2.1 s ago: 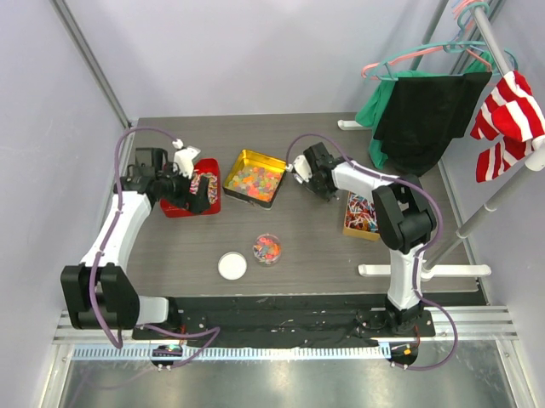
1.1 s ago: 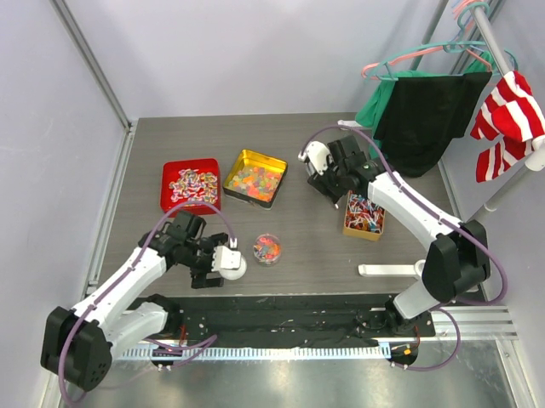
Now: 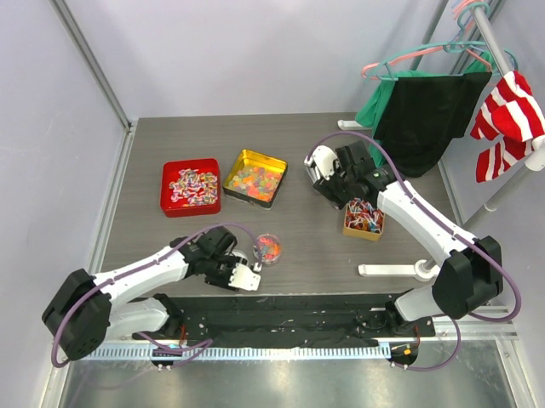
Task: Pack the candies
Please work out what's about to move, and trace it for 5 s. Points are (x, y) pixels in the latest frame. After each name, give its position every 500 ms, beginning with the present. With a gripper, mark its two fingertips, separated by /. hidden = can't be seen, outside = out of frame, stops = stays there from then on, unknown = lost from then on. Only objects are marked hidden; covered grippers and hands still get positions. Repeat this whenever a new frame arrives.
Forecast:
round metal lid: (235, 263) (238, 259) (240, 251) (245, 218) (251, 175) (255, 140) (256, 137) (257, 142) (257, 144) stops
robot's left gripper: (230, 270)/(227, 282) (233, 273)/(232, 277) (233, 275)/(233, 275) (243, 242)/(243, 242) (248, 181)/(248, 181) (251, 125)/(251, 125) (251, 137)/(251, 137) stops
robot's right gripper: (333, 199)/(346, 182) (333, 200)/(346, 183) (332, 201)/(344, 184) (326, 189)/(339, 171) (312, 176)/(333, 148) (286, 178)/(299, 147) (272, 151)/(283, 117) (258, 162)/(264, 127) (253, 162)/(258, 127) stops

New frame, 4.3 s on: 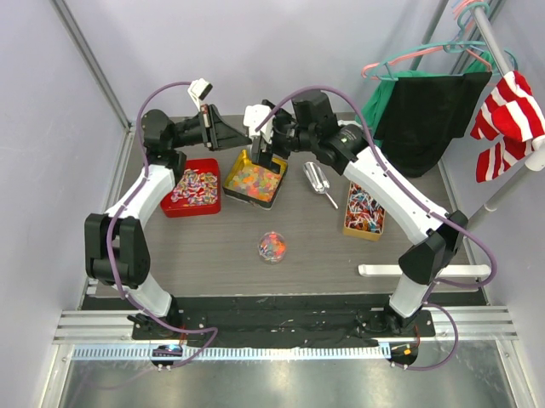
round metal lid: (257, 145) (257, 147) (256, 149) (259, 165) (270, 186) (277, 197) (280, 201) (280, 203) (283, 203) (292, 205) (302, 206)
clear jar of candies: (272, 247) (272, 247) (272, 247) (272, 247) (272, 247) (272, 247) (272, 247) (272, 247) (277, 248) (287, 246) (296, 243)
robot's left gripper: (252, 140)/(252, 140) (252, 140)/(252, 140) (248, 143)/(248, 143) (236, 133)/(235, 132) (222, 150)/(223, 150) (236, 177)/(249, 188) (247, 215)/(261, 237) (258, 228)/(265, 255) (262, 244)/(266, 273) (272, 238)/(279, 265) (290, 235)/(296, 259)
robot's right gripper: (252, 162)/(258, 127) (250, 161)/(255, 129) (255, 165)/(261, 132) (261, 177)/(265, 145) (275, 200)/(278, 170) (281, 210)/(284, 181) (286, 220)/(289, 191) (287, 221)/(289, 192) (287, 222)/(289, 193) (288, 226)/(289, 198) (305, 226)/(308, 199)

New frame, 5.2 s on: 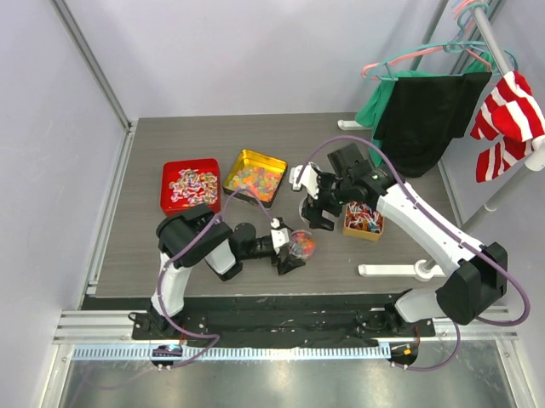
round metal lid: (305, 207) (304, 221) (303, 234) stops
robot's right gripper: (311, 225)/(315, 197) (306, 239)/(307, 213) (306, 251)/(306, 227) (300, 252)/(302, 228) (300, 250)/(302, 227) (303, 246)/(307, 221) (305, 246)/(308, 221) (303, 248)/(306, 225) (301, 247)/(305, 224) (300, 248)/(304, 222) (299, 245)/(304, 219)

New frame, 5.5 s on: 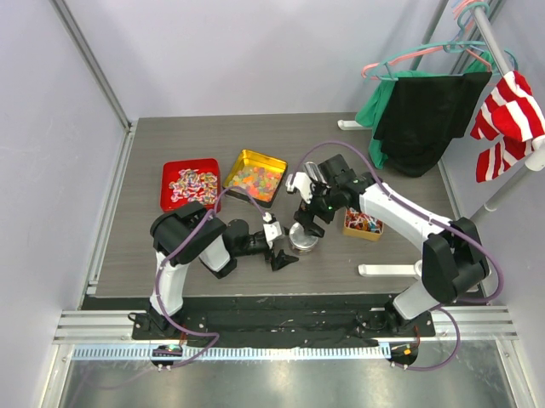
robot's right gripper: (305, 233)/(313, 209) (301, 226)/(311, 205) (302, 230)/(310, 210) (305, 232)/(312, 213) (303, 234)/(306, 223) (305, 228)/(306, 225) (309, 229)/(309, 227) (320, 238)/(321, 237) (314, 226)/(315, 224) (301, 222)/(302, 220) (300, 226)/(302, 223)

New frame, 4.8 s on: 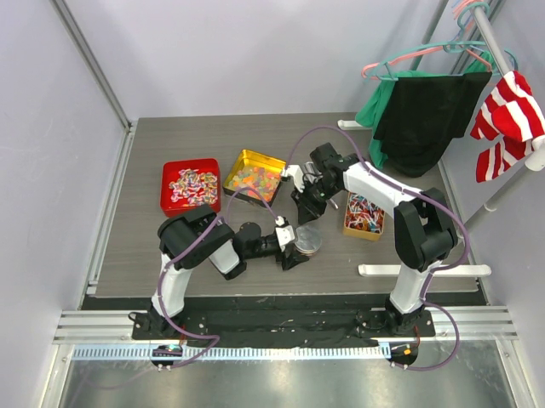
robot's right gripper: (300, 223)/(300, 221) (302, 228)/(303, 226) (317, 234)/(318, 232) (319, 233)/(320, 231) (301, 222)/(302, 220) (299, 225)/(299, 223) (303, 228)/(304, 226) (317, 233)/(318, 232) (324, 245)/(324, 243) (302, 221)/(303, 219) (297, 224)/(298, 222)

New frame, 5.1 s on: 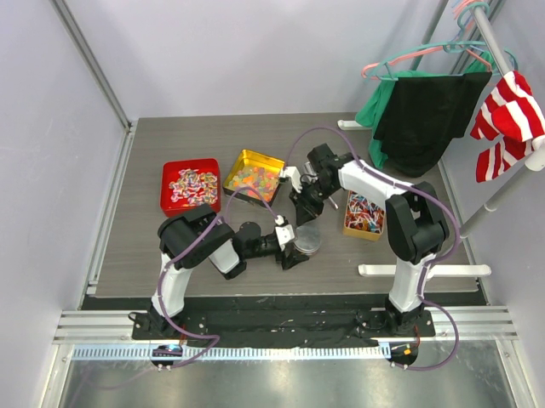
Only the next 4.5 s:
round metal lid: (307, 237) (307, 238) (306, 236) (306, 235) (307, 238) (309, 240) (309, 241) (301, 238) (294, 235) (289, 238)
clear jar of candies: (306, 242) (306, 243) (305, 241) (305, 241) (306, 243) (307, 244) (307, 245) (300, 243) (293, 240) (289, 242)
robot's left gripper: (301, 233)/(308, 255) (301, 234)/(308, 256) (300, 231)/(307, 254) (300, 231)/(307, 253) (301, 233)/(308, 255) (303, 235)/(309, 257) (303, 235)/(309, 258) (297, 235)/(304, 258) (286, 230)/(296, 251) (278, 229)/(289, 257)
robot's right gripper: (298, 225)/(298, 223) (306, 224)/(307, 221) (300, 220)/(301, 216) (296, 227)/(297, 223) (302, 226)/(303, 224) (308, 230)/(309, 228) (313, 231)/(313, 230) (316, 237)/(319, 231) (331, 224)/(344, 204) (335, 211)/(352, 186)

